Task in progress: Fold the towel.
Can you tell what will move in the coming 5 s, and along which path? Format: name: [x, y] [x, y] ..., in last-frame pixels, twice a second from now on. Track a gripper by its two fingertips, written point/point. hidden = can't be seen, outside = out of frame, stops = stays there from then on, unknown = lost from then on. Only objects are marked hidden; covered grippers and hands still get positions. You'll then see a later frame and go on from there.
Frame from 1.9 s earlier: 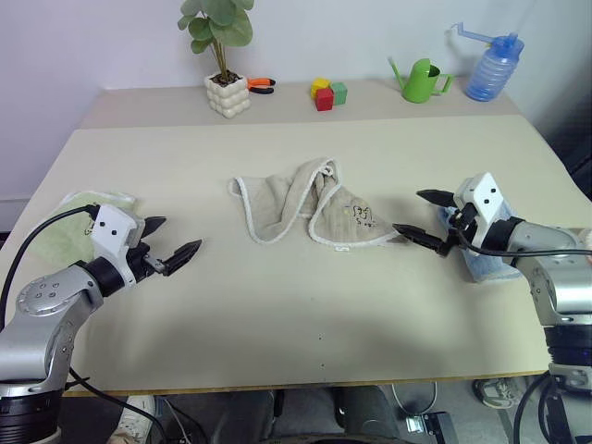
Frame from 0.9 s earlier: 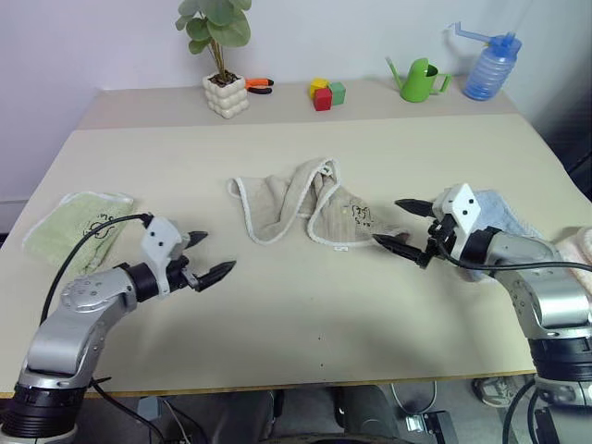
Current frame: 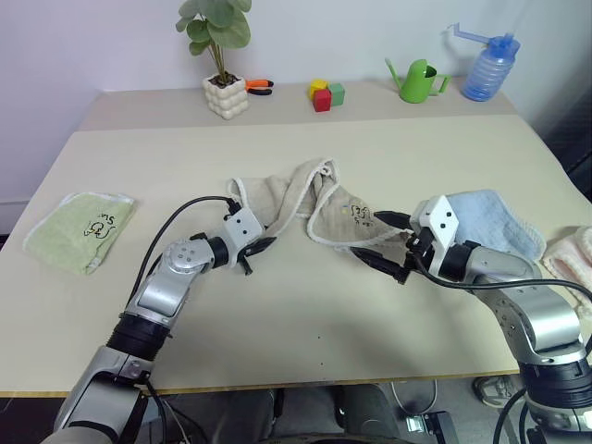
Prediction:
beige towel with white trim: [310, 205] [311, 202] [312, 200] [305, 180] [284, 136] [280, 170] [275, 204] [272, 223] stops
left gripper: [272, 234]/[277, 238] [246, 221]/[251, 224] [237, 217]/[242, 219] [214, 178]/[219, 181] [154, 78]/[159, 81] [151, 132]/[157, 136] [149, 187]/[156, 190] [154, 218]/[160, 222] [152, 217]/[170, 228] [136, 199]/[168, 209] [165, 186]/[198, 199]
right gripper: [373, 214]/[350, 247] [332, 224]/[312, 245] [315, 228]/[304, 238] [347, 190]/[343, 194] [422, 94]/[417, 100] [411, 136]/[407, 142] [401, 178]/[397, 184] [388, 196]/[383, 201] [385, 179]/[374, 196] [396, 179]/[374, 205] [398, 202]/[376, 221]

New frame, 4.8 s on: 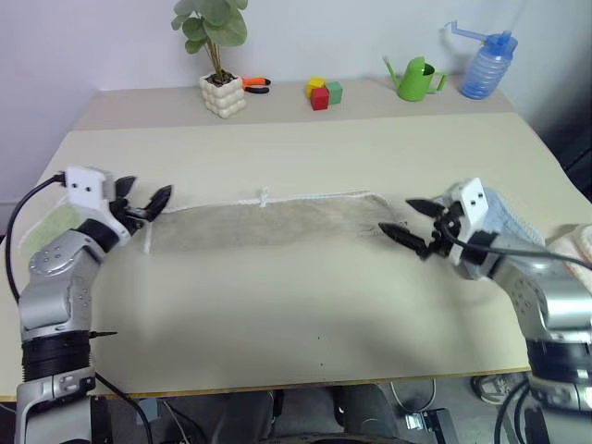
beige towel with white trim: [275, 222] [276, 222] [281, 222] [292, 219] [285, 222] [277, 227] [277, 227] [277, 227] [277, 227] [275, 227] [266, 227]
left gripper: [136, 177]/[172, 186] [208, 199]/[236, 219] [265, 219]/[287, 247] [263, 222]/[285, 250] [259, 223]/[283, 249] [242, 226]/[267, 249] [221, 243]/[250, 261] [203, 269]/[234, 274] [206, 252]/[220, 254] [206, 235]/[209, 237] [212, 232]/[220, 238]
right gripper: [405, 201]/[377, 224] [387, 204]/[374, 217] [380, 209]/[379, 213] [385, 204]/[381, 209] [337, 204]/[332, 209] [319, 228]/[311, 252] [319, 217]/[314, 226] [321, 196]/[307, 222] [317, 186]/[298, 223] [311, 184]/[292, 224] [311, 185]/[291, 226]

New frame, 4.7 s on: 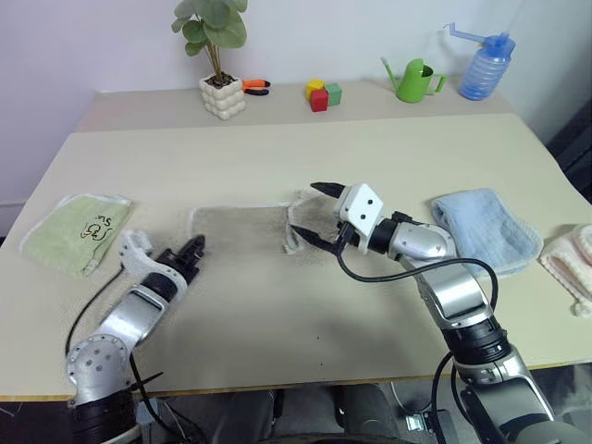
beige towel with white trim: [275, 228] [261, 227] [247, 226] [239, 226] [239, 228] [239, 228] [239, 228] [239, 228] [287, 186] [395, 128] [487, 228]
left gripper: [202, 235]/[204, 238] [219, 229]/[231, 239] [237, 224]/[258, 240] [236, 210]/[260, 224] [223, 216]/[235, 223] [211, 219]/[223, 223] [191, 219]/[215, 227] [170, 219]/[207, 230] [186, 218]/[222, 232] [215, 210]/[246, 228] [258, 209]/[283, 228]
right gripper: [310, 184]/[290, 225] [311, 186]/[292, 226] [313, 188]/[293, 228] [307, 194]/[290, 229] [275, 220]/[267, 233] [267, 229]/[260, 234] [279, 227]/[262, 233] [290, 225]/[264, 233] [315, 184]/[302, 189] [412, 129]/[409, 133] [504, 247]/[500, 252]

